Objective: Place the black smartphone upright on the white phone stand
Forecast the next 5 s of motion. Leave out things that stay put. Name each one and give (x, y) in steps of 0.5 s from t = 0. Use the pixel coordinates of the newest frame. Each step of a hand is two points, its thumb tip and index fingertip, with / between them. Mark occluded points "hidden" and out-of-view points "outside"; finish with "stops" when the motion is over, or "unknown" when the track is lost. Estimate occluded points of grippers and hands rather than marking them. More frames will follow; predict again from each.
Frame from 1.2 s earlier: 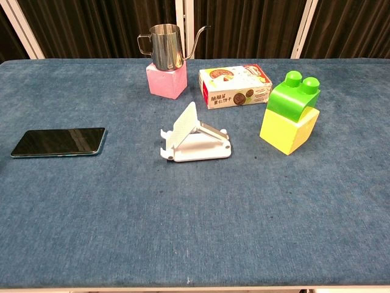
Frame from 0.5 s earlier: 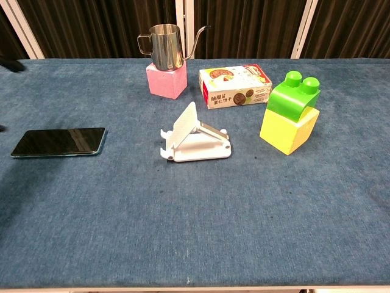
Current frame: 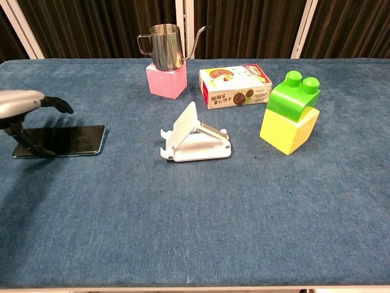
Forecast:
black smartphone: (60, 141) (64, 139) (70, 138) (72, 123) (105, 100) (146, 87) (175, 86) (186, 95) (187, 101) (189, 106) (192, 110)
five-fingered robot hand: (55, 154)/(72, 112) (67, 155)/(83, 123) (74, 153)/(89, 124) (78, 139)/(89, 107) (110, 116)/(118, 82) (152, 104)/(158, 68) (183, 104)/(186, 67) (196, 111)/(197, 74) (196, 118)/(196, 82) (183, 123)/(179, 70) (158, 126)/(152, 52)

